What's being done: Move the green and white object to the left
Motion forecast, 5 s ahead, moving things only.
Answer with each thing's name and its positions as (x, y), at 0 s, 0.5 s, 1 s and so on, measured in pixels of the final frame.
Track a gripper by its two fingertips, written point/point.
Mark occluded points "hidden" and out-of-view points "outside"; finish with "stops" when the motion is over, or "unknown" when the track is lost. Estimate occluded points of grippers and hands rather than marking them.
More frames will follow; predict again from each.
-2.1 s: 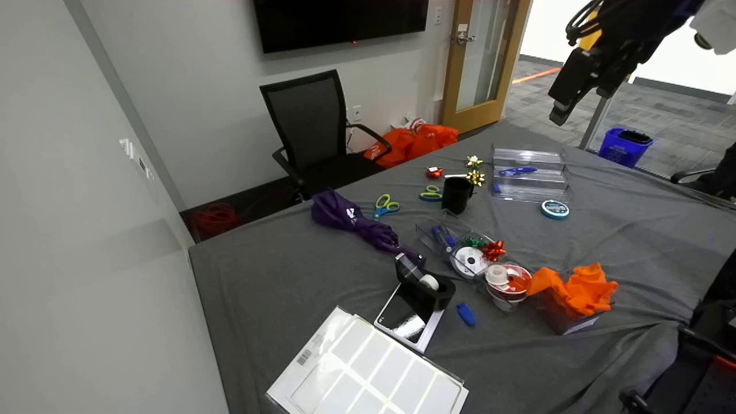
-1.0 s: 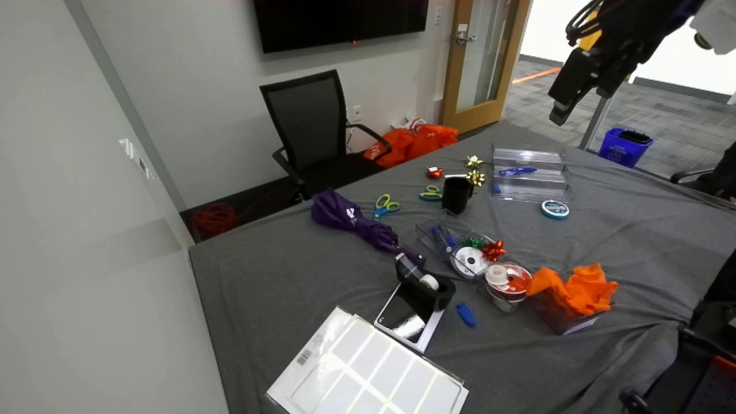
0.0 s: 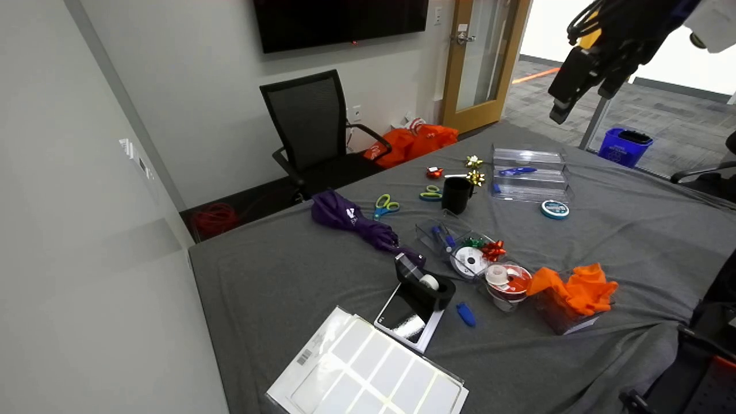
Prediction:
gripper: (601, 91)/(558, 114) (591, 107)/(548, 116) (582, 127)/(542, 129) (581, 131)/(542, 131) (575, 150)/(539, 147) (570, 182)/(538, 175) (576, 194)/(544, 190) (578, 189)/(546, 187) (576, 191)/(544, 189) (575, 205)/(545, 204) (575, 209)/(545, 207)

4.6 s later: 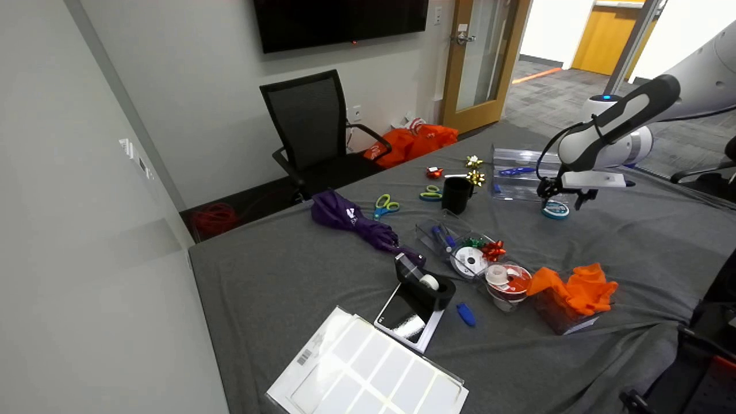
green and white ribbon spool: (555, 209) (555, 209) (555, 209) (555, 209) (554, 206) (553, 202) (551, 198) (536, 196) (521, 197) (511, 203) (506, 212)
gripper: (575, 207)/(545, 206) (574, 209)/(545, 206) (572, 207)/(543, 204) (571, 209)/(543, 207) (570, 211)/(543, 209) (568, 211)/(543, 209) (564, 203)/(539, 201) (551, 197)/(525, 195) (529, 198)/(502, 196) (526, 200)/(500, 198) (519, 204)/(494, 206)

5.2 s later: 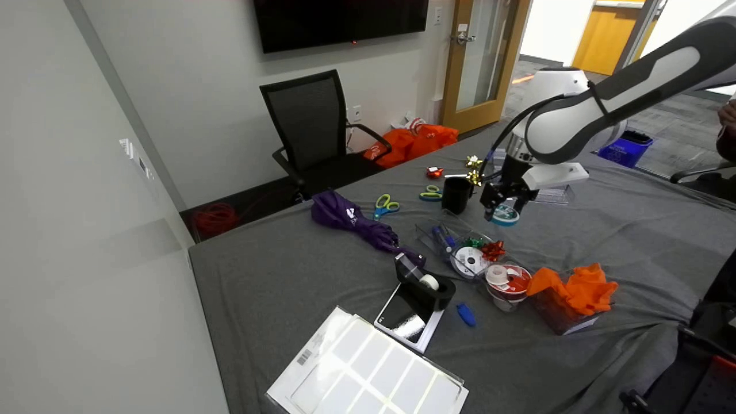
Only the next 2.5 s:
green and white ribbon spool: (504, 215) (499, 235) (495, 236) (484, 245) (475, 255) (472, 257)
gripper: (514, 212)/(489, 217) (506, 234)/(484, 244) (504, 231)/(481, 241) (492, 238)/(470, 249) (490, 243)/(467, 256) (500, 238)/(477, 253)

